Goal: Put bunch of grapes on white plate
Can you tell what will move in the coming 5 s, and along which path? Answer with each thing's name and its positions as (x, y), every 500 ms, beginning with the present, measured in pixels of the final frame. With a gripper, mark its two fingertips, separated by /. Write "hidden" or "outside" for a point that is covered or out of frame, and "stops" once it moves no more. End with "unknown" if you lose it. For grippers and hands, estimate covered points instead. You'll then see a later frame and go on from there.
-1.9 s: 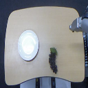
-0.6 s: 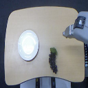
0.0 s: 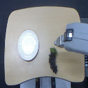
bunch of dark grapes: (53, 60) (53, 60) (53, 60) (53, 60) (53, 60) (53, 60) (53, 61) (53, 59) (53, 57) (52, 55) (46, 51)
robot gripper: (58, 46)/(70, 47) (52, 52)/(64, 53) (49, 56)/(61, 56) (46, 59)/(59, 59) (47, 59)/(59, 59) (48, 59)/(59, 59) (49, 59)/(57, 59) (51, 58)/(55, 58) (50, 56)/(55, 56) (50, 54)/(55, 54) (44, 49)/(48, 49)

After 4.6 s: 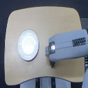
bunch of dark grapes: (52, 55) (45, 50) (37, 45) (31, 41) (30, 42) (30, 44) (30, 45) stops
robot gripper: (50, 53)/(54, 53) (42, 48)/(47, 48) (35, 43)/(39, 43) (28, 39)/(33, 39) (27, 40)/(32, 41) (27, 43)/(32, 43) (27, 43)/(31, 44) (25, 43)/(33, 44) (23, 43)/(34, 43) (22, 43)/(34, 44) (21, 43)/(34, 44)

